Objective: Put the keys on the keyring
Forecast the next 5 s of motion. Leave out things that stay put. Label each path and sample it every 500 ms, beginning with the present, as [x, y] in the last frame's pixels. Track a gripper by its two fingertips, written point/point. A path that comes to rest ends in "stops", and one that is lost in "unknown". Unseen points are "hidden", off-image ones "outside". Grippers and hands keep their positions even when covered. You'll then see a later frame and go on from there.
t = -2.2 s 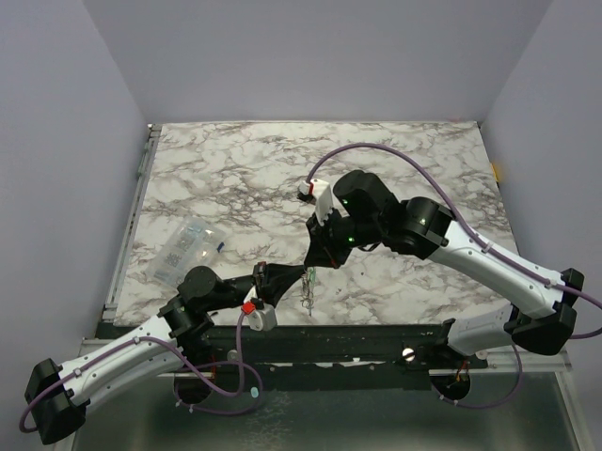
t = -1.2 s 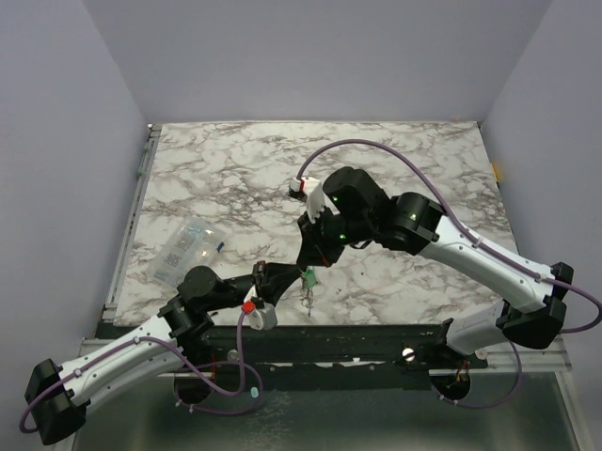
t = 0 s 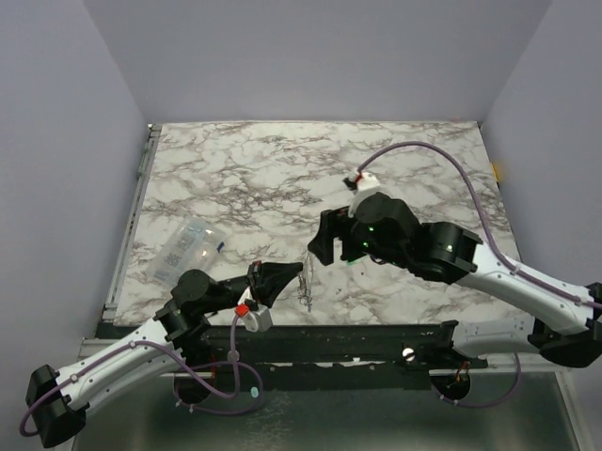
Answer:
black keyring plate with rings: [306, 279] [307, 278] [306, 277] [307, 276] [307, 281] [308, 290] [303, 295] [304, 287] [299, 281] [307, 284] [324, 278]
key with blue tag: [309, 305] [307, 308] [308, 307] [310, 309] [306, 319] [302, 324] [287, 326] [295, 317] [282, 303] [297, 315] [316, 306]
robot's left gripper: [304, 267]/[304, 267] [304, 267]/[304, 267] [304, 268]/[304, 268] [300, 261]/[300, 262] [293, 269]/[293, 269] [298, 273]/[298, 273] [299, 272]/[299, 272] [297, 266]/[297, 266] [295, 262]/[295, 262] [286, 253]/[293, 269] [283, 251]/[292, 274]
robot's right gripper: [308, 245]/[337, 236] [354, 246]/[386, 242] [348, 248]/[368, 243] [340, 226]/[358, 215] [339, 251]/[340, 218] [322, 280]/[312, 249] [299, 282]/[295, 268] [294, 281]/[292, 263] [294, 279]/[294, 277] [300, 281]/[300, 280] [317, 275]/[317, 275]

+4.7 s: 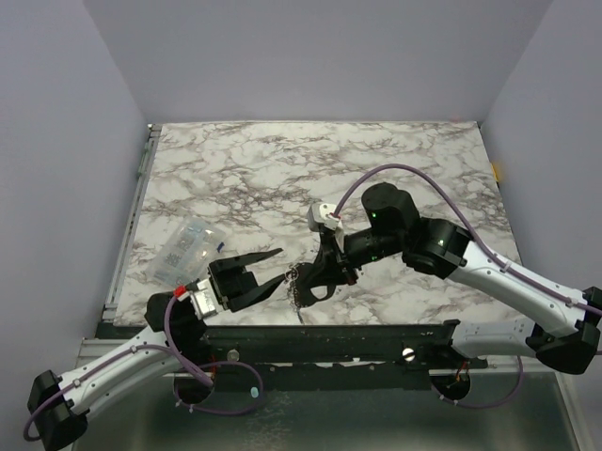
black keyring plate with rings: [310, 285] [330, 275] [335, 276] stops
key with blue tag: [300, 317] [324, 301] [327, 302] [326, 299] stops
robot's left gripper: [283, 252]/[291, 273] [283, 248]/[291, 271] [311, 250]/[315, 266] [318, 255]/[320, 261] [316, 250]/[319, 265] [316, 252]/[318, 263] [317, 257]/[318, 260] [315, 255]/[316, 262] [315, 256]/[316, 260] [314, 250]/[317, 262] [314, 250]/[317, 261]
robot's right gripper: [304, 281]/[304, 280] [323, 274]/[323, 274] [327, 275]/[327, 275] stops

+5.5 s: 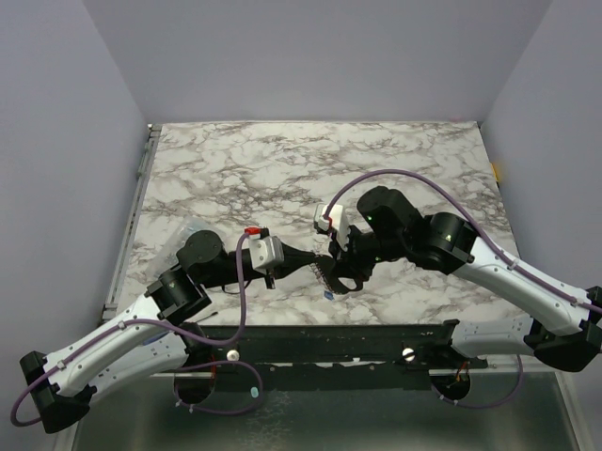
black keyring plate with rings: [338, 275] [334, 273] [334, 274] [336, 278] [338, 283] [341, 285] [342, 279] [333, 279] [326, 283] stops
key with blue tag: [328, 294] [321, 297] [324, 298] [327, 300] [329, 305] [330, 305] [325, 298] hidden [309, 307] [311, 304] [316, 307]
robot's left gripper: [316, 256]/[316, 256] [311, 252]/[311, 252] [303, 254]/[304, 258] [298, 246]/[303, 265] [310, 253]/[316, 285] [323, 258]/[326, 289] [320, 266]/[323, 298] [309, 260]/[316, 289] [318, 274]/[322, 290] [320, 285]/[320, 286] [320, 287]/[320, 288]
robot's right gripper: [330, 273]/[330, 273] [326, 269]/[326, 269] [324, 270]/[324, 270] [330, 276]/[330, 275] [331, 282]/[331, 282] [335, 288]/[335, 288] [333, 277]/[333, 277] [320, 275]/[320, 274] [317, 284]/[317, 284] [316, 286]/[317, 283] [305, 279]/[307, 262]

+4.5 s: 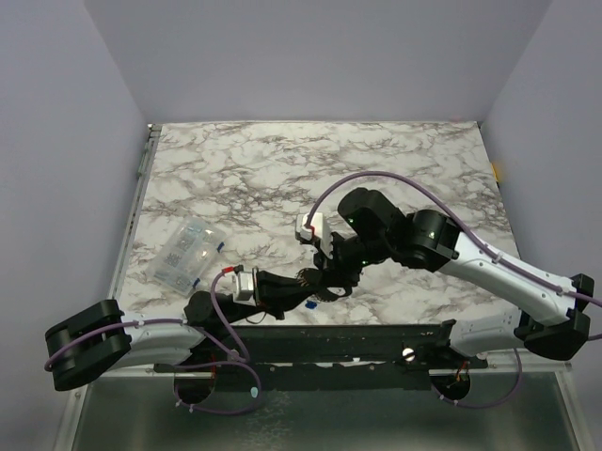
black keyring plate with rings: [325, 283] [325, 283] [325, 282] [325, 280] [325, 279] [340, 279] [371, 273] [396, 270] [407, 271] stops
key with blue tag: [311, 303] [316, 307] [318, 307] [316, 307] [317, 298] [324, 301] [361, 284] [381, 287] [388, 291] stops
robot's left gripper: [320, 285]/[320, 286] [320, 287]/[320, 288] [320, 284]/[320, 285] [319, 283]/[320, 284] [320, 281]/[321, 282] [321, 272]/[326, 297] [316, 254]/[328, 280] [324, 230]/[340, 249] [348, 221]/[347, 241] [358, 234]/[353, 249] [360, 244]/[355, 255]
robot's right gripper: [316, 287]/[316, 282] [305, 277]/[307, 263] [302, 275]/[302, 272] [302, 274]/[302, 271] [303, 272]/[303, 270] [318, 272]/[318, 271] [350, 254]/[351, 253] [390, 244]/[390, 244] [398, 248]/[399, 247] stops

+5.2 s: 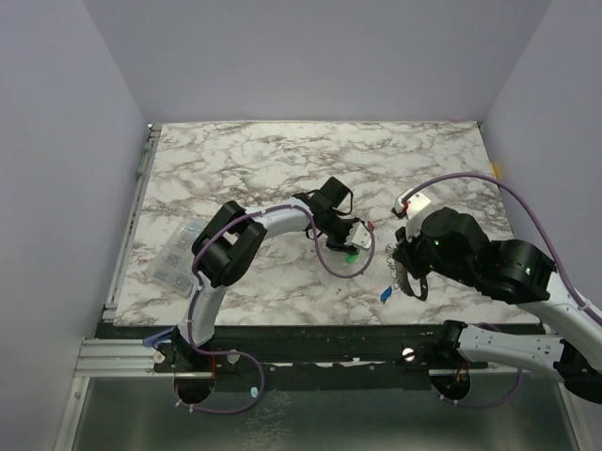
key with green tag: [353, 257] [354, 256] [357, 256] [340, 250] [324, 220] [301, 218] [282, 254] [275, 271] stops
black keyring plate with rings: [407, 274] [408, 275] [408, 275] [397, 273] [380, 272] [361, 273] [355, 277] [362, 280] stops
key with blue tag: [387, 294] [388, 294] [388, 295] [383, 291] [366, 288] [348, 290] [343, 292] [349, 296] [352, 298] [350, 303] [351, 306]
robot's left gripper: [360, 243]/[355, 253] [361, 244]/[358, 252] [360, 249]/[360, 249] [350, 247]/[350, 247] [315, 228]/[315, 228] [294, 220]/[294, 220] [272, 250]/[274, 250] [258, 250]/[285, 252] [263, 266]/[277, 270] [266, 269]/[272, 271] [267, 270]/[272, 272]
robot's right gripper: [395, 252]/[396, 252] [396, 253]/[397, 252] [395, 253]/[396, 253] [390, 251]/[391, 250] [360, 248]/[361, 248] [338, 256]/[338, 255] [336, 258]/[337, 258] [345, 263]/[346, 263] stops

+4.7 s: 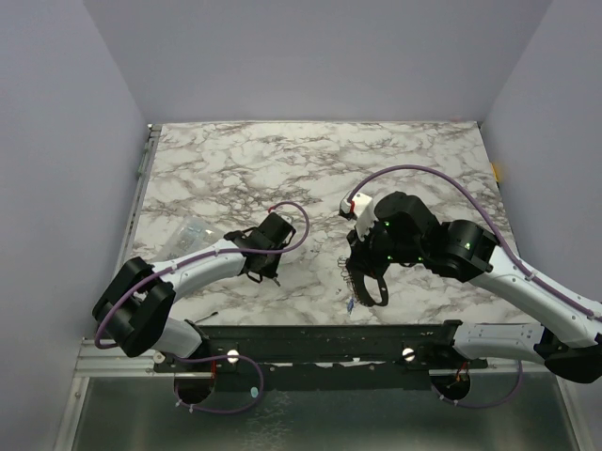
key with green tag: [274, 272] [274, 272] [281, 265] [293, 252] [302, 243] [303, 243] [304, 244] [309, 255] [311, 262] [311, 272] [312, 274]
black keyring plate with rings: [364, 282] [365, 283] [363, 285] [358, 290] [355, 293] [355, 293] [354, 293] [350, 292] [347, 292] stops
key with blue tag: [350, 304] [352, 307] [351, 308] [347, 313] [343, 317] [341, 318] [339, 318] stops
robot's left gripper: [267, 269]/[272, 271] [268, 270]/[271, 271] [275, 266]/[275, 266] [299, 233]/[299, 233] [304, 242]/[304, 242] [307, 241]/[307, 241] [310, 240]/[310, 240] [307, 248]/[307, 248] [310, 261]/[310, 261] [312, 268]/[312, 268] [313, 274]/[313, 274]
robot's right gripper: [348, 265]/[348, 264] [349, 265]/[349, 264] [348, 266]/[349, 265] [338, 276]/[339, 275] [336, 284]/[336, 283] [337, 283]/[337, 282] [336, 282]/[337, 281] [329, 281]/[329, 280] [326, 282]/[326, 281] stops

